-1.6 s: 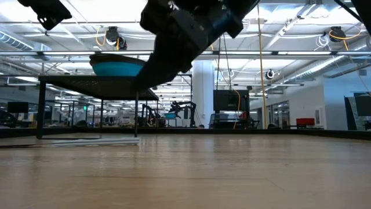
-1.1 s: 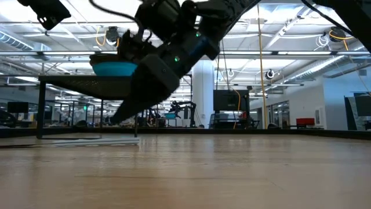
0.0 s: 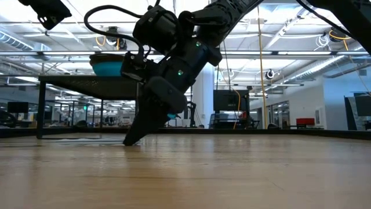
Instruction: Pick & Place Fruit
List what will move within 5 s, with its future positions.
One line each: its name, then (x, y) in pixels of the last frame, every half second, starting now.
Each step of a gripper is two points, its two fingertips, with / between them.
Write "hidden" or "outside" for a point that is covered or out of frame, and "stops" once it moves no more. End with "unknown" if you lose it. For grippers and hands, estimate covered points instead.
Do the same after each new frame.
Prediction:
grey-handled knife: (81, 143) hidden hidden hidden hidden hidden hidden hidden hidden (149, 2) (124, 14)
robot's left gripper: (72, 18)/(70, 16) (72, 18)/(70, 16) (72, 16)/(71, 14) outside outside outside outside outside outside outside (131, 11)/(131, 10)
robot's right gripper: (136, 149)/(136, 148) (162, 136)/(161, 135) (175, 58)/(174, 60) outside outside outside outside outside outside outside/(177, 7) (180, 3)/(181, 7)

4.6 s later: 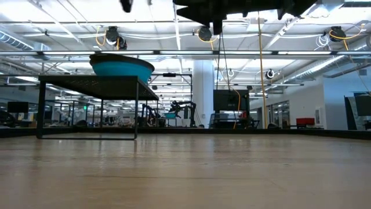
grey-handled knife: (149, 2) (118, 17) (113, 40) (103, 56) (81, 71) (81, 73) hidden hidden hidden hidden hidden
robot's left gripper: outside (127, 17)/(127, 16) (106, 51)/(106, 51) (88, 65)/(87, 65) (78, 75)/(77, 74) (83, 78)/(82, 78) (84, 79)/(80, 78) (93, 60)/(90, 59) (117, 10)/(116, 6) outside outside
robot's right gripper: (174, 1)/(177, 11) (188, 5)/(188, 6) (232, 5)/(232, 5) (240, 10)/(240, 10) (240, 11)/(240, 11) (240, 11)/(240, 11) (240, 11)/(240, 11) (240, 11)/(240, 11) (240, 11)/(240, 11) (240, 17)/(240, 17) (240, 24)/(240, 24)

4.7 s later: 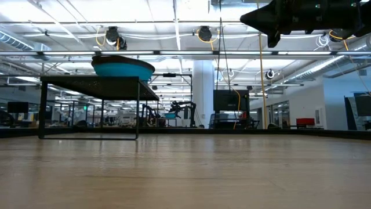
robot's left gripper: outside outside (75, 13)/(75, 13) (74, 33)/(73, 33) (72, 34)/(72, 33) (80, 52)/(80, 52) (77, 54)/(77, 54) stops
robot's right gripper: (240, 19)/(240, 19) (240, 25)/(240, 25) (240, 25)/(240, 25) (257, 1)/(257, 1) (284, 36)/(284, 36) (279, 50)/(279, 50) (287, 57)/(287, 57) stops

